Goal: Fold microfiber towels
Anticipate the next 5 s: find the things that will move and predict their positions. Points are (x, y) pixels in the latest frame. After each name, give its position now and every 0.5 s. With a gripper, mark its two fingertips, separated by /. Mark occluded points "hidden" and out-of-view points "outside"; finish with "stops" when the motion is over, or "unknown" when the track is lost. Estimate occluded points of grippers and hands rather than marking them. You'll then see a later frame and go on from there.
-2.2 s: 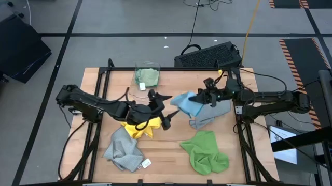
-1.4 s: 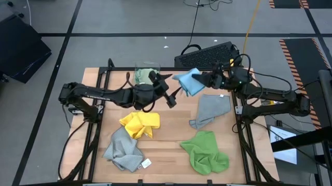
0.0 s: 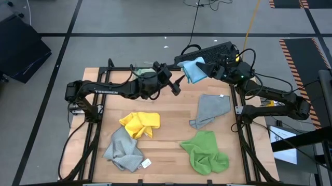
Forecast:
light blue towel: (193, 70) (192, 71) (191, 73) (191, 73) (191, 73) (192, 72) (192, 70) (192, 69) (192, 69) (191, 69) (172, 73)
robot's left gripper: (176, 64)/(185, 75) (175, 66)/(185, 77) (179, 65)/(187, 76) (183, 63)/(189, 72) (190, 68)/(190, 69) (192, 73)/(193, 74) (191, 72)/(194, 76) (191, 70)/(195, 75) (189, 67)/(193, 70) (190, 69)/(191, 69) (181, 66)/(181, 66)

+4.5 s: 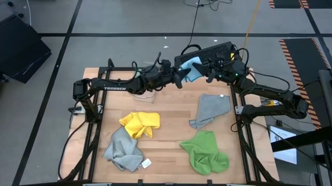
light blue towel: (191, 69) (172, 73) (153, 76) (146, 84) (147, 88) (145, 90) (144, 91) stops
robot's left gripper: (190, 69)/(191, 69) (181, 66)/(181, 66) (151, 74)/(152, 74) (146, 82)/(146, 82) (148, 87)/(148, 87) (145, 89)/(146, 89) (142, 89)/(146, 89) (138, 84)/(142, 85) (140, 78)/(145, 86) (142, 82)/(146, 90) (140, 89)/(142, 93)
robot's right gripper: (192, 63)/(192, 63) (197, 66)/(197, 65) (202, 70)/(202, 69) (201, 75)/(201, 73) (199, 75)/(199, 73) (199, 75)/(198, 73) (199, 76)/(198, 74) stops

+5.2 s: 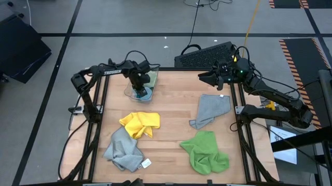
robot's left gripper: (141, 93)/(142, 94) (143, 91)/(143, 91) (142, 93)/(141, 94) (141, 87)/(141, 90) (140, 80)/(140, 85) (149, 88)/(149, 89) (149, 84)/(149, 85) (144, 90)/(144, 91) (144, 81)/(145, 82) (145, 78)/(146, 78) (148, 108)/(149, 109)
robot's right gripper: (199, 78)/(198, 76) (199, 79)/(198, 76) (199, 80)/(198, 78) (199, 80)/(198, 78) (199, 81)/(198, 79) (198, 81)/(197, 79) (198, 81)/(197, 79) (197, 82)/(196, 80) (197, 82)/(196, 80) (197, 83)/(197, 83) (196, 100)/(198, 99)

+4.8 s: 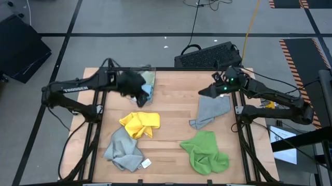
robot's left gripper: (149, 95)/(149, 96) (143, 115)/(144, 116) (148, 121)/(148, 122) (143, 123)/(147, 128) (138, 125)/(141, 131) (139, 120)/(143, 126) (139, 114)/(143, 120) (139, 110)/(144, 116) (139, 120)/(143, 127) (139, 134)/(141, 142) (140, 135)/(142, 144)
robot's right gripper: (198, 93)/(199, 92) (194, 106)/(196, 104) (189, 107)/(191, 104) (183, 109)/(183, 104) (177, 109)/(179, 104) (173, 117)/(177, 113) (173, 119)/(175, 113) (171, 117)/(173, 111) (171, 125)/(173, 117) (167, 135)/(169, 127) (159, 118)/(163, 113)

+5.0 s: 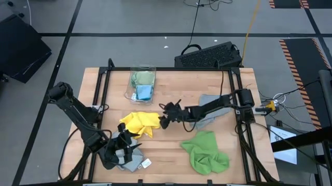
yellow towel: (140, 123) (140, 123) (143, 124) (156, 122) (168, 123) (179, 122) (184, 120) (187, 119) stops
robot's left gripper: (140, 135)/(142, 144) (146, 124)/(149, 131) (150, 115)/(154, 122) (157, 107)/(161, 114) (173, 106)/(176, 114) (169, 107)/(172, 114) (162, 106)/(166, 112) (173, 110)/(176, 117) (180, 112)/(183, 119) (182, 114)/(183, 116) (181, 112)/(182, 115)
robot's right gripper: (159, 118)/(163, 113) (157, 116)/(161, 112) (159, 116)/(159, 115) (171, 113)/(171, 113) (178, 116)/(178, 116) (189, 112)/(189, 112) (198, 105)/(198, 105) stops

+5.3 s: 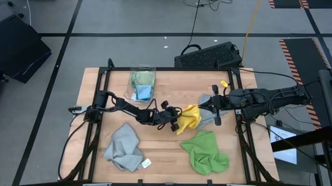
yellow towel: (189, 118) (189, 119) (188, 119) (188, 119) (184, 120) (171, 131) (162, 139) (169, 120) (169, 115) (169, 128) (174, 131)
robot's left gripper: (180, 111)/(181, 114) (179, 110)/(180, 113) (181, 111)/(183, 113) (181, 110)/(182, 113) (178, 112)/(178, 112) (155, 134)/(155, 134) (138, 119)/(138, 119) (154, 114)/(154, 114) (157, 121)/(157, 122) (150, 129)/(150, 129) (160, 108)/(160, 108)
robot's right gripper: (198, 107)/(198, 107) (198, 107)/(198, 107) (198, 109)/(198, 109) (198, 109)/(198, 109) (198, 109)/(198, 109) (191, 124)/(191, 124) (196, 125)/(196, 125) (195, 93)/(195, 93) (194, 101)/(194, 101) (197, 112)/(197, 112) (195, 107)/(195, 107)

